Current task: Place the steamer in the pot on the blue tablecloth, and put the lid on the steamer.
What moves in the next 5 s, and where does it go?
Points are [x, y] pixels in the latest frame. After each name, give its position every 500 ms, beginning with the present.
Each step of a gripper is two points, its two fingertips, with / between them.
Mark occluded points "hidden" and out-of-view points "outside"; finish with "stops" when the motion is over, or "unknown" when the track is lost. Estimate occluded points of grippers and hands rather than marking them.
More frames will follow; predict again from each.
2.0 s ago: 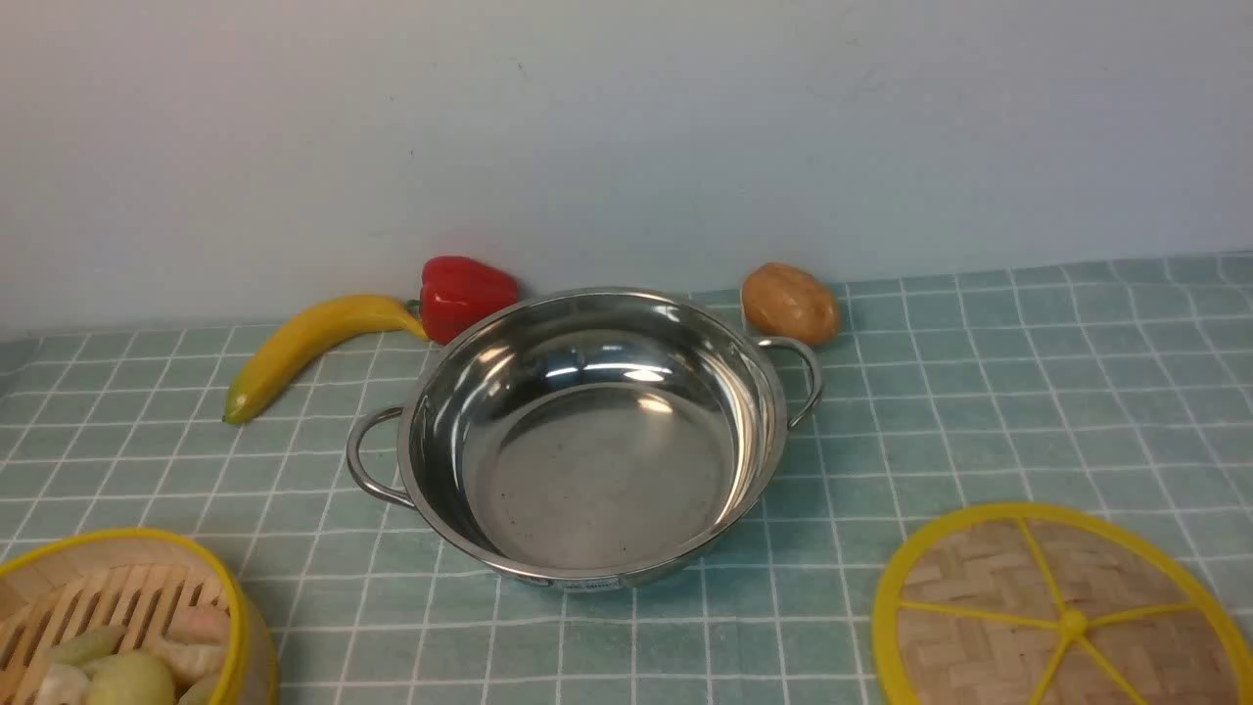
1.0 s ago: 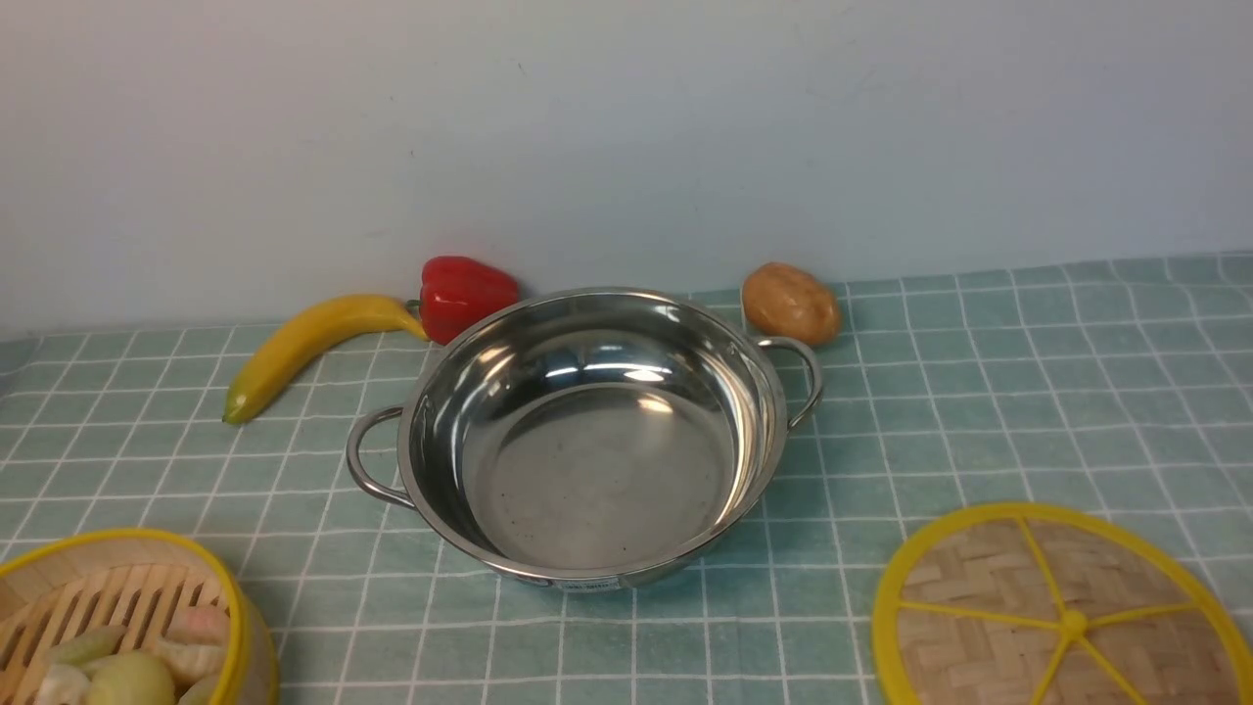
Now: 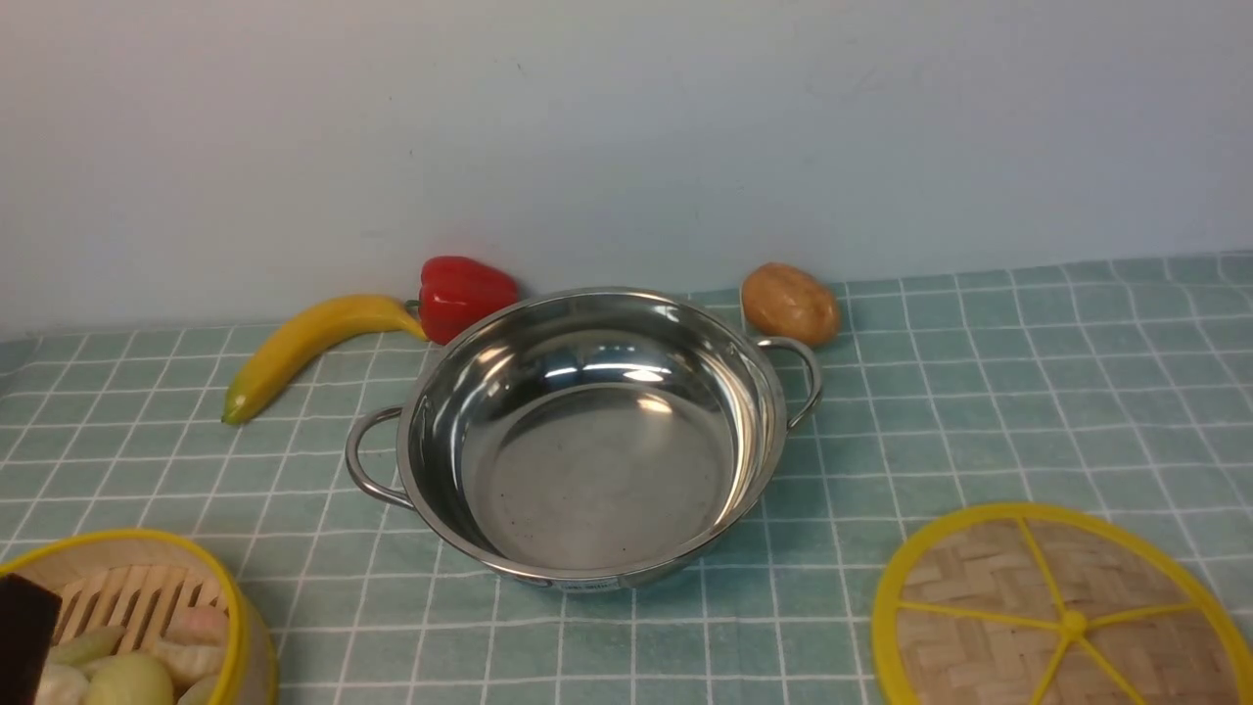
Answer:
bamboo steamer basket with food: [106, 670] [106, 670] [106, 670] [106, 670] [106, 670] [106, 670] [106, 670] [106, 670] [104, 653] [95, 568] [119, 480]
robot's left gripper: outside/[27, 598] outside [62, 690]/[109, 701] outside outside outside outside outside outside [179, 613]/[187, 615] [234, 467]/[241, 468]

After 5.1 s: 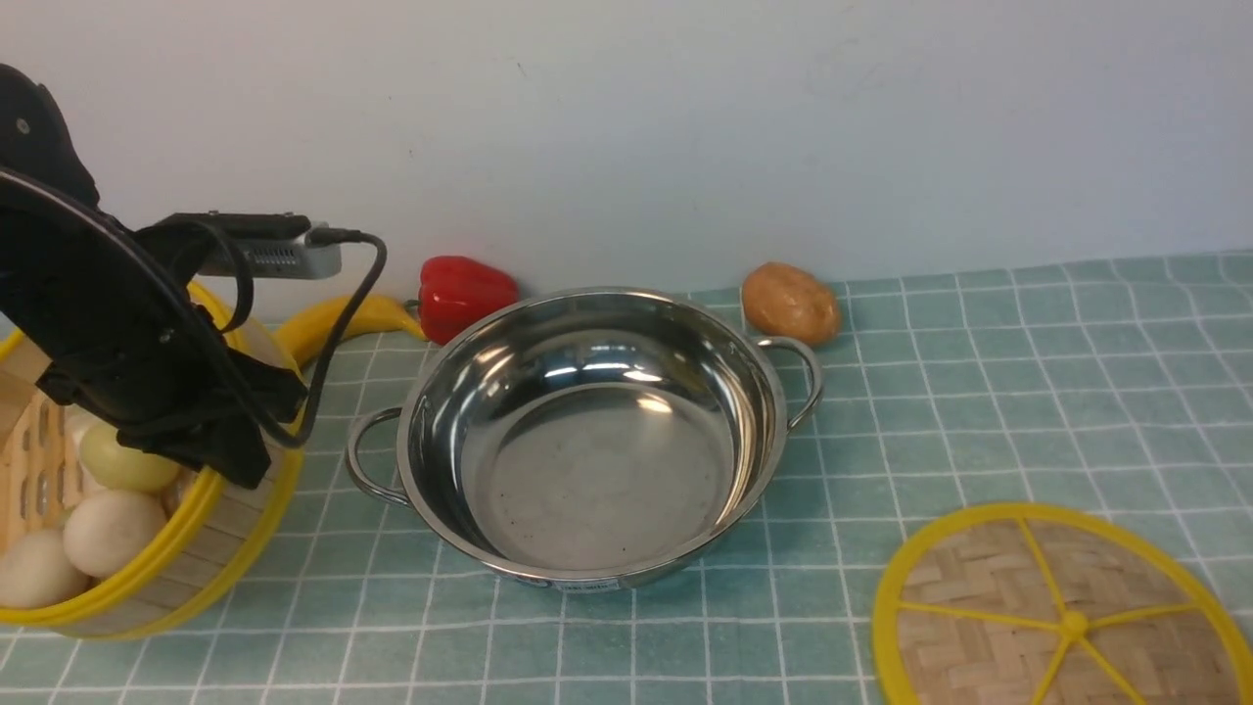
bamboo steamer basket with food: [125, 462] [172, 441] [298, 356] [461, 327] [556, 349] [577, 385] [582, 410] [589, 425] stops
robot's left gripper: [234, 469]/[242, 470] [268, 471]/[275, 473] [345, 459]/[350, 464] [507, 410]/[510, 417] [596, 450]/[599, 457] [600, 485]/[602, 492] [602, 512]/[604, 519] [605, 506]/[613, 528] [564, 415]/[589, 461] [499, 259]/[539, 310] [511, 204]/[557, 255]

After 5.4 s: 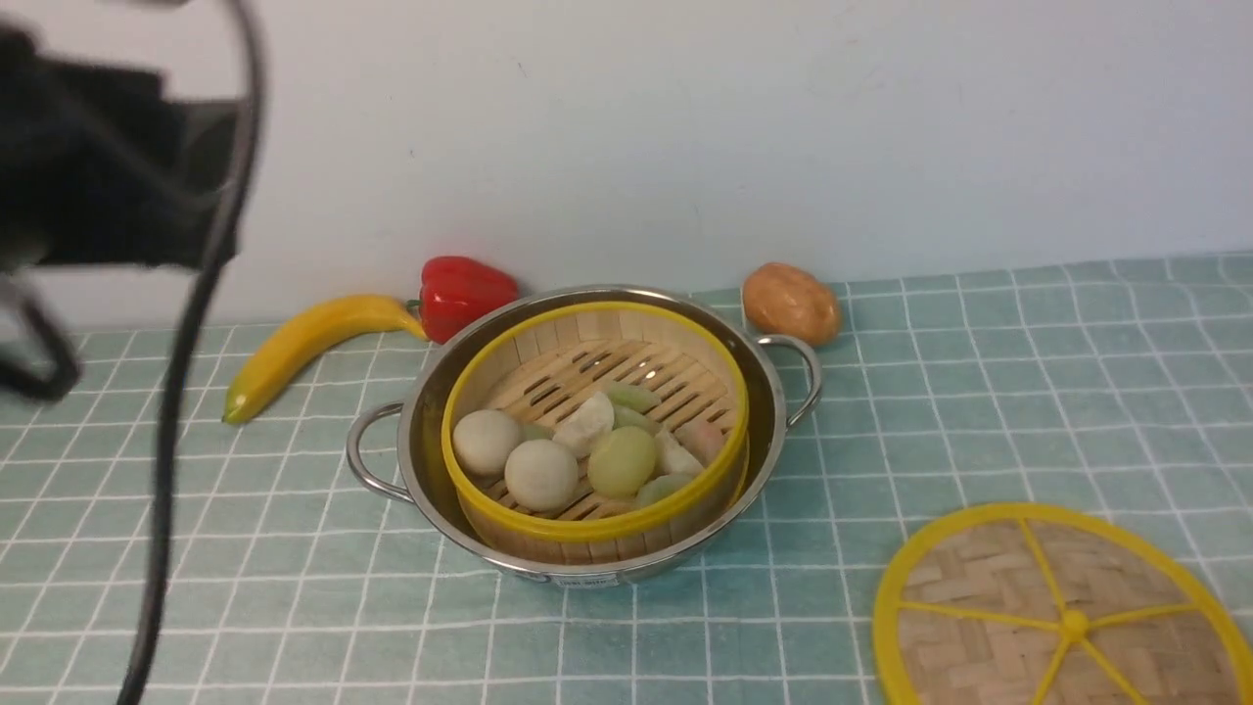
robot's left gripper: [141, 104]/[223, 131] outside/[41, 633] outside outside outside outside stops
robot's right gripper: outside outside outside outside outside outside outside outside outside outside [1154, 473]/[1193, 466]

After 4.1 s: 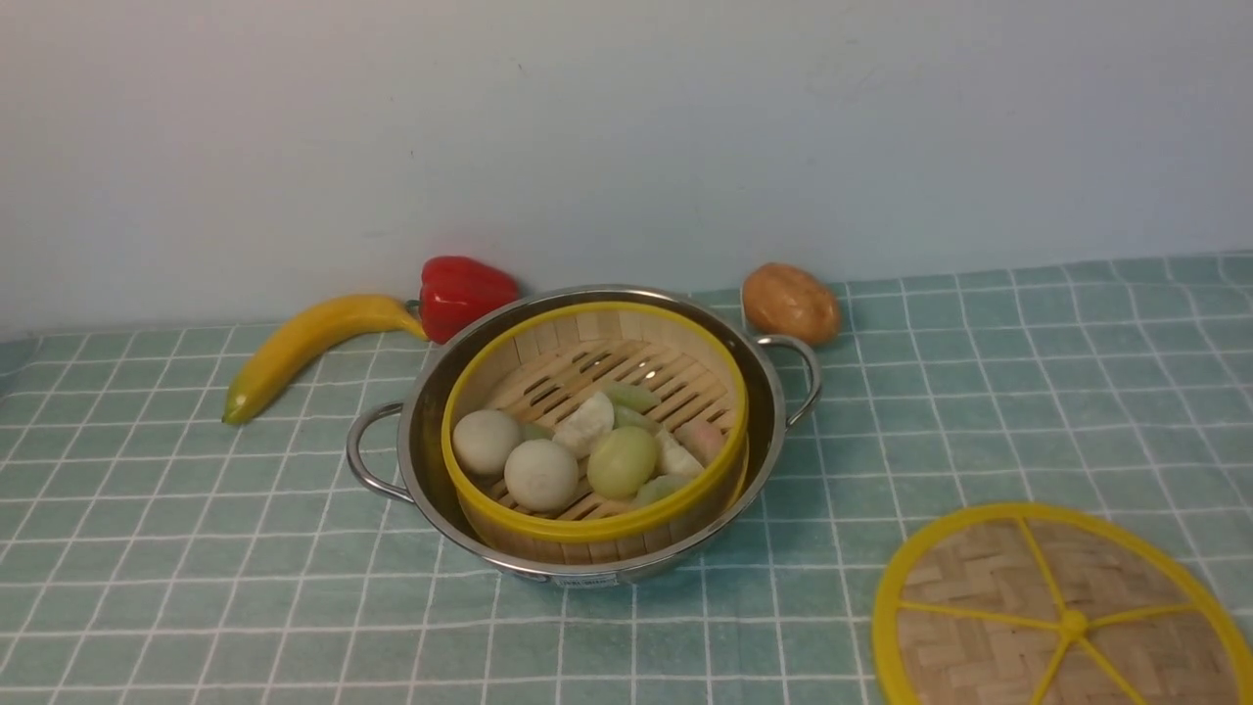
woven lid with yellow rim: [1067, 633] [1067, 633] [1067, 633] [1067, 633] [1067, 633] [1065, 630] [1015, 568] [822, 356] [746, 361] [669, 366] [605, 376]
robot's right gripper: outside outside [1108, 504]/[1146, 496] [1063, 616]/[1100, 604] [1065, 618]/[1103, 606] [1077, 645]/[1103, 637] [1078, 571]/[1102, 564] [809, 302]/[828, 288] [637, 306]/[651, 290] [622, 330]/[637, 315] [633, 349]/[647, 334]

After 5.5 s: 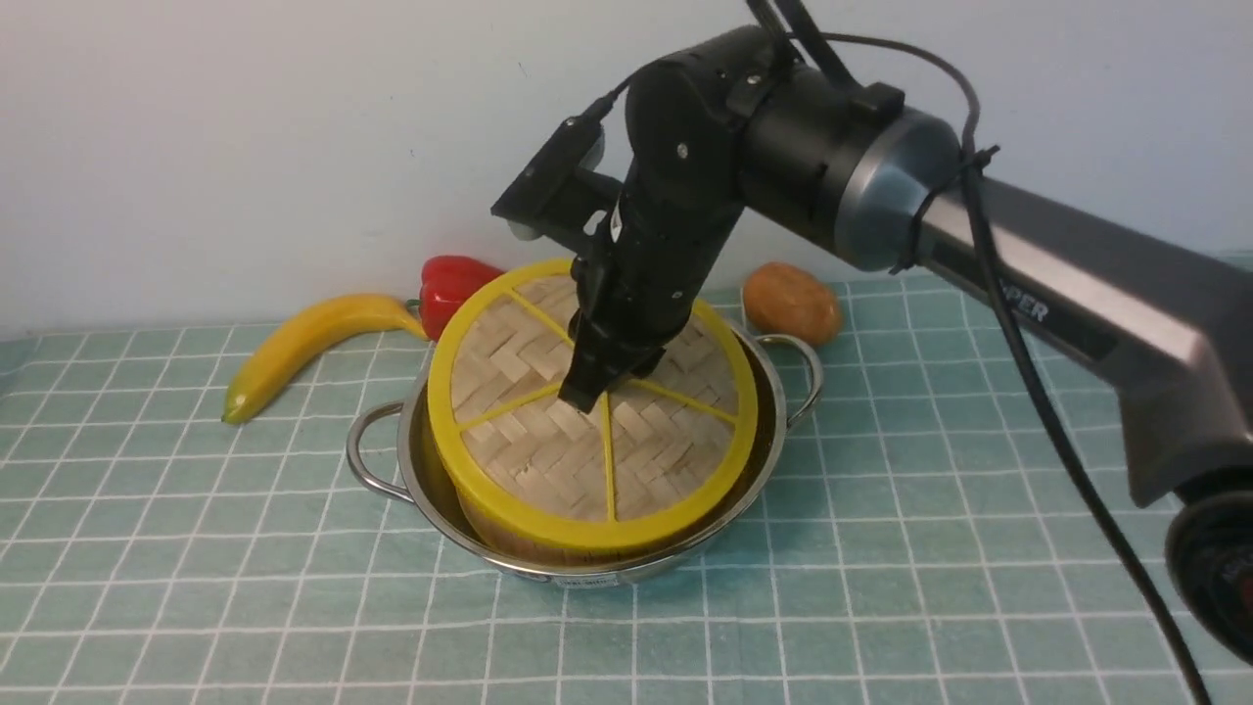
woven lid with yellow rim: [593, 405] [601, 388] [591, 379] [578, 389] [593, 410] [580, 376] [583, 356] [585, 388] [597, 398] stops
robot's right gripper: [603, 375]/[615, 357] [613, 361]/[624, 342] [606, 350]/[617, 330] [580, 347]/[592, 329] [597, 366]/[608, 347] [587, 343]/[599, 324] [591, 268]/[606, 249] [591, 352]/[605, 334] [601, 363]/[614, 345] [606, 360]/[617, 341] [597, 350]/[609, 331]

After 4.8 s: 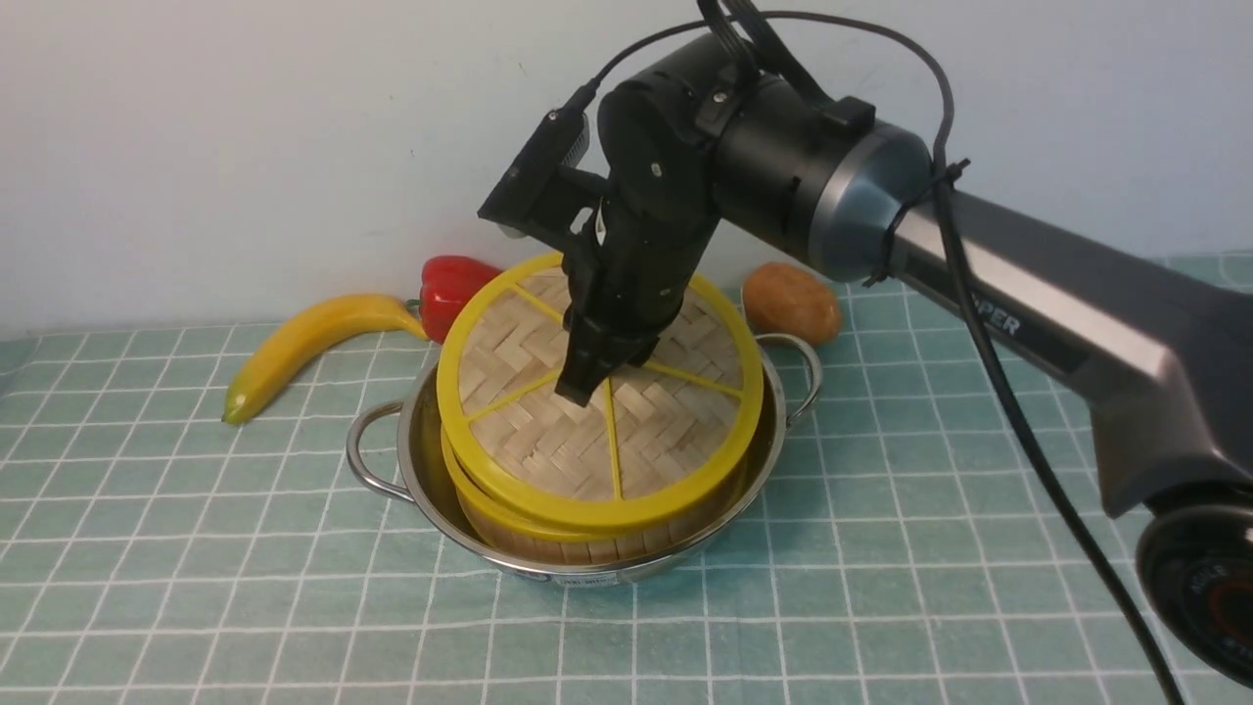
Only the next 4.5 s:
woven lid with yellow rim: [599, 392] [591, 384] [572, 376] [579, 388] [585, 398] [583, 396] [583, 411] [585, 405] [586, 399] [587, 394]
robot's right gripper: [603, 356]/[614, 337] [594, 348]/[605, 329] [577, 343]/[589, 325] [592, 345]/[604, 326] [585, 356]/[595, 338] [581, 352]/[592, 333] [575, 369]/[586, 351] [577, 365]/[588, 347] [609, 345]/[620, 328] [585, 349]/[596, 332]

